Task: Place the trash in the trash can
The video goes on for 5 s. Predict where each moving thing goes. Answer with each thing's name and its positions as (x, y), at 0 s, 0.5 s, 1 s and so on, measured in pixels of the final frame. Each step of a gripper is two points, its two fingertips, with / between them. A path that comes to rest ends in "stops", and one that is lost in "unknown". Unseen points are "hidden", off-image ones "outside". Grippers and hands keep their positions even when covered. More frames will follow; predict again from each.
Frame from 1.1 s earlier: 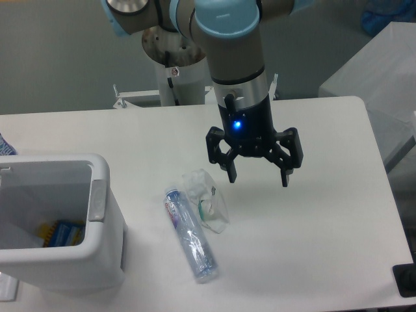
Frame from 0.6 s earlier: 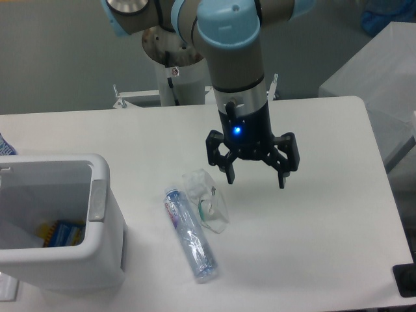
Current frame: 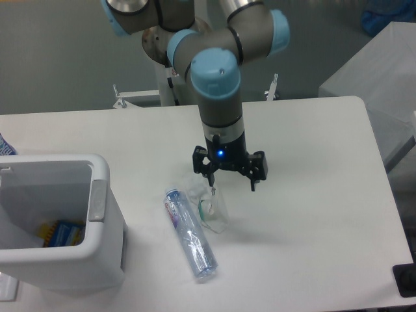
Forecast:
crumpled clear plastic bag: (207, 201) (207, 201) (209, 203) (221, 214) (233, 222) (226, 223) (133, 205) (53, 194) (61, 201) (70, 225) (70, 225)
gripper: (251, 186)/(213, 182) (241, 189)/(206, 184) (234, 193)/(202, 186) (220, 194)/(220, 194) (242, 199)/(242, 199) (241, 197)/(241, 197) (139, 162)/(139, 162) (46, 158)/(46, 158) (48, 176)/(9, 157) (114, 184)/(66, 169) (215, 216)/(172, 218)

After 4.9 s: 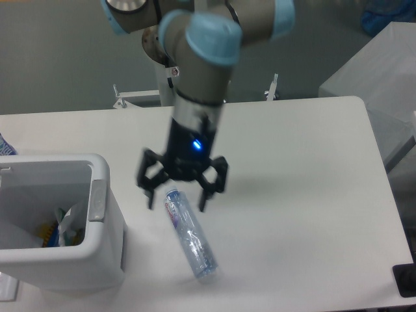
clear plastic bottle: (190, 235) (190, 235) (190, 235) (190, 235) (190, 235) (192, 230) (199, 233) (177, 222) (128, 199) (81, 185) (46, 203)
gripper: (204, 207)/(159, 205) (229, 234)/(192, 241) (232, 243)/(197, 251) (224, 264)/(189, 270) (225, 261)/(191, 269) (217, 263)/(195, 268) (222, 265)/(198, 270) (251, 269)/(216, 274) (183, 231)/(139, 230) (95, 208)/(47, 202) (53, 235)/(7, 227)

